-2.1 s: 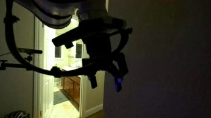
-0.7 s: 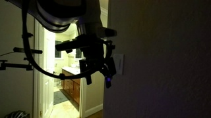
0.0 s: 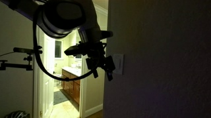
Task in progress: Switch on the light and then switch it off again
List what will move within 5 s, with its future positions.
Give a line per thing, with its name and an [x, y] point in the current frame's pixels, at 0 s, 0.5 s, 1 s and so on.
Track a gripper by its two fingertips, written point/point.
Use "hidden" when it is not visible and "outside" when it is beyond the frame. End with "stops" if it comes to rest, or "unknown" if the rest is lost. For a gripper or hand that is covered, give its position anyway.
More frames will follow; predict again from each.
gripper: [111, 80]/[97, 77] [109, 80]/[96, 77] [106, 74]/[98, 72] [111, 67]/[110, 66] [115, 60]/[115, 60] [118, 62]/[117, 62] [117, 63]/[115, 62] [109, 66]/[102, 65] [104, 71]/[92, 68] [104, 71]/[92, 69] [111, 72]/[98, 69]

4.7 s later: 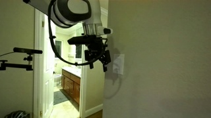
gripper: [105, 71]/[93, 69] [113, 73]/[102, 71] [119, 71]/[114, 71] [121, 68]/[121, 68] [121, 66]/[120, 66] [119, 67]/[119, 66] [120, 67]/[120, 67] [120, 67]/[120, 67] [119, 68]/[119, 68] [115, 69]/[110, 68] [111, 71]/[100, 69]

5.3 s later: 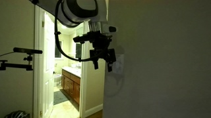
gripper: [110, 71]/[98, 69] [111, 72]/[98, 70] [115, 73]/[107, 71] [116, 68]/[114, 68] [117, 69]/[117, 69] [119, 68]/[119, 68] [119, 67]/[119, 67] [120, 67]/[119, 67] [120, 67]/[119, 67] [119, 68]/[119, 68] [113, 71]/[110, 70]

